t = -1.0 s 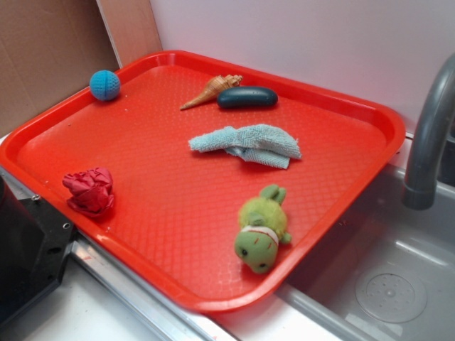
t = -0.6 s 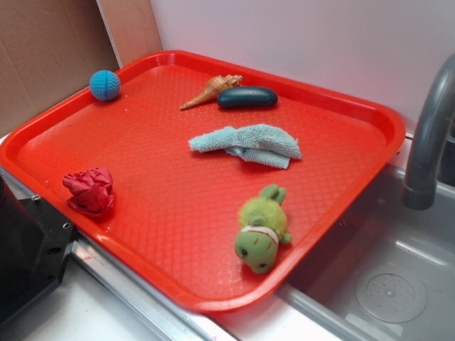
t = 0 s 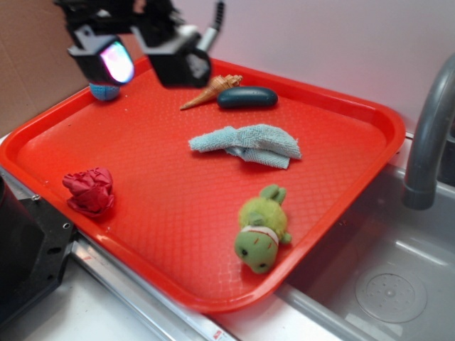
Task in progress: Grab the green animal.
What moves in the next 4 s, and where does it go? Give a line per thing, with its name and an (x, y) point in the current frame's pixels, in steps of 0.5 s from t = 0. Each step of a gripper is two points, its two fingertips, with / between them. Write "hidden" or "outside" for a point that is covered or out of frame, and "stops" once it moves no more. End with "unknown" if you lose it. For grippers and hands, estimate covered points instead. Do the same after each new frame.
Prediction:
green plush turtle: (262, 229) (262, 229) (262, 229) (262, 229) (262, 229) (257, 219) (245, 210) (176, 61) (51, 4)
robot's right gripper: (126, 87)/(183, 88) (164, 104)/(220, 111) (182, 127)/(238, 136) (192, 198)/(251, 215) (212, 220)/(269, 236) (262, 222)/(317, 235) (257, 202)/(288, 213) (209, 61)/(233, 73) outside

